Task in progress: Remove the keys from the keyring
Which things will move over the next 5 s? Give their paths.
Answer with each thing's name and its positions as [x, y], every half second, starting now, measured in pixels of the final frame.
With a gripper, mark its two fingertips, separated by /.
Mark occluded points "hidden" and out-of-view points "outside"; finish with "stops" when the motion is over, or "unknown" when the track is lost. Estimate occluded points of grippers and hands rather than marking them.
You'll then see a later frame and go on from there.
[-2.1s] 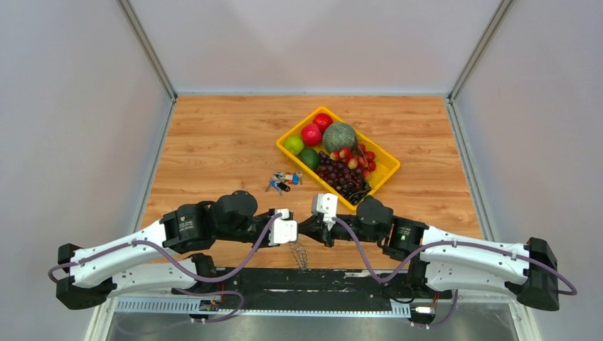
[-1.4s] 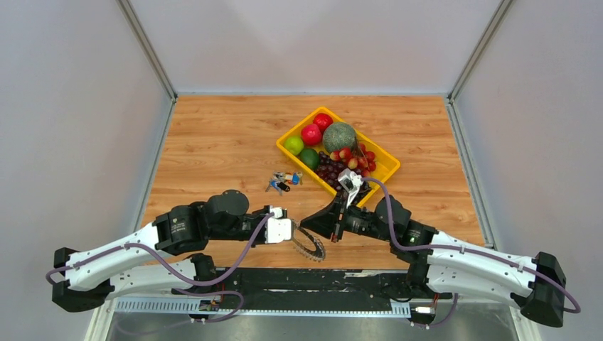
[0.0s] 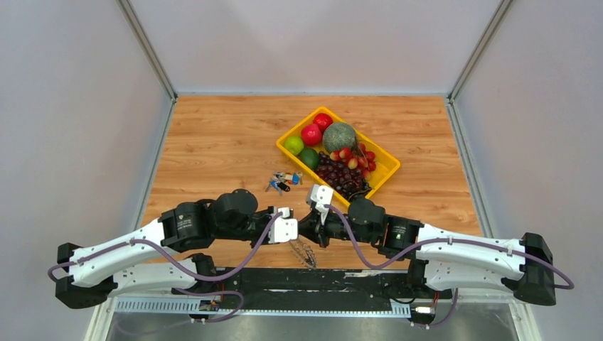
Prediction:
large metal keyring with small clips: [301, 250] [302, 233] [305, 239] [307, 234] [308, 235] [295, 258] [305, 252] [320, 252] [311, 246] stops
robot's left gripper: [287, 232]/[287, 232] [286, 230]/[286, 230] [286, 232]/[286, 232] [293, 230]/[293, 230] [295, 229]/[295, 229] [303, 241]/[303, 241] [307, 241]/[307, 241] [310, 241]/[310, 241] [308, 231]/[308, 231] stops
robot's right gripper: [292, 227]/[292, 227] [288, 219]/[288, 219] [291, 221]/[291, 221] [302, 220]/[302, 220] [307, 219]/[307, 219] [321, 209]/[321, 209] [321, 219]/[323, 212] [316, 231]/[318, 224] [319, 238]/[320, 232] [315, 237]/[316, 229] [310, 230]/[311, 222]

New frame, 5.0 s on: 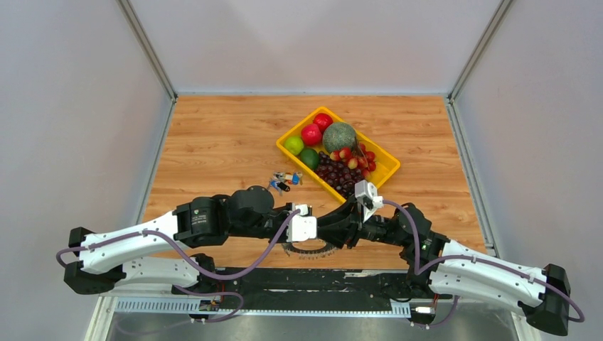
large metal keyring with small clips: [310, 244] [310, 243] [307, 243] [306, 243] [306, 239] [305, 235] [306, 233] [309, 235] [311, 236] [305, 234] [307, 229]
robot's left gripper: [308, 230]/[308, 230] [305, 228]/[305, 228] [305, 229]/[305, 229] [306, 230]/[306, 230] [305, 230]/[305, 230] [306, 228]/[306, 228] [303, 224]/[303, 224] [300, 219]/[300, 219] [299, 217]/[299, 217] [300, 211]/[300, 211] [301, 206]/[301, 206]
robot's right gripper: [310, 230]/[311, 223] [307, 232]/[308, 226] [305, 233]/[306, 227] [306, 235]/[306, 228] [306, 232]/[306, 232] [308, 229]/[308, 229] [313, 224]/[313, 224] [312, 219]/[312, 214] [305, 218]/[307, 210] [302, 222]/[304, 215] [303, 212]/[303, 212]

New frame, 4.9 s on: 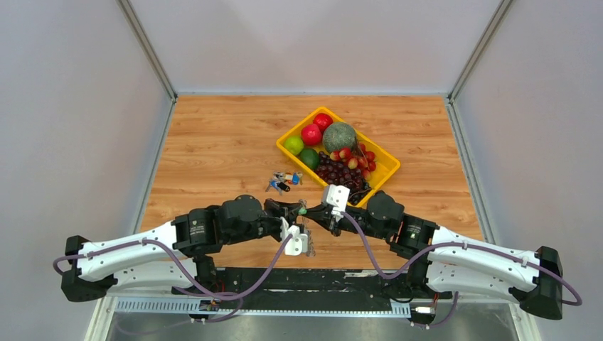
robot's right gripper: [303, 213]/[303, 212] [308, 208]/[308, 208] [308, 213]/[310, 207] [320, 210]/[323, 205] [312, 211]/[314, 207] [308, 215]/[310, 211] [304, 213]/[306, 211] [304, 211]/[304, 211] [303, 211]/[303, 211] [307, 212]/[307, 212] [322, 209]/[325, 204]

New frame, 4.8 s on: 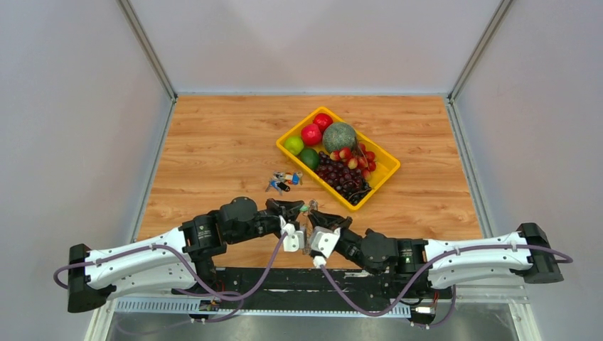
robot's right gripper: [310, 214]/[312, 210] [325, 207]/[329, 202] [311, 212]/[314, 206] [309, 216]/[312, 210] [307, 222]/[309, 215] [306, 216]/[308, 211] [303, 214]/[305, 208] [302, 215]/[305, 207] [306, 216]/[309, 207] [302, 223]/[304, 216] [302, 221]/[302, 221]

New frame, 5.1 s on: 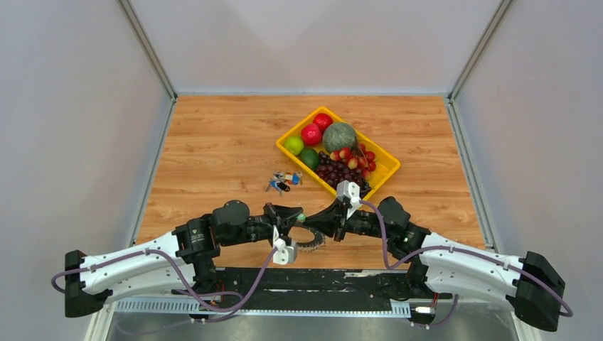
robot's right gripper: [304, 221]/[304, 221] [300, 221]/[300, 221] [301, 220]/[301, 220] [309, 216]/[309, 216] [312, 214]/[313, 213] [320, 215]/[322, 206] [312, 234]/[312, 223] [303, 239]/[303, 228] [301, 237]/[301, 226] stops

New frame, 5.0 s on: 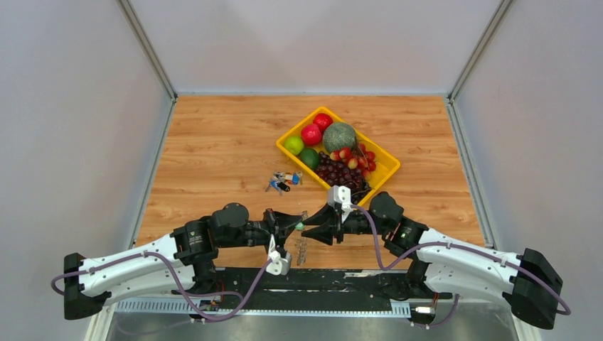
robot's right gripper: [301, 233]/[302, 223] [300, 229]/[300, 228] [305, 226]/[305, 226] [301, 225]/[301, 225] [303, 221]/[303, 221] [309, 218]/[309, 218] [302, 225]/[303, 223] [309, 222]/[311, 217] [308, 236]/[312, 227] [303, 235]/[308, 225] [303, 231]/[307, 223]

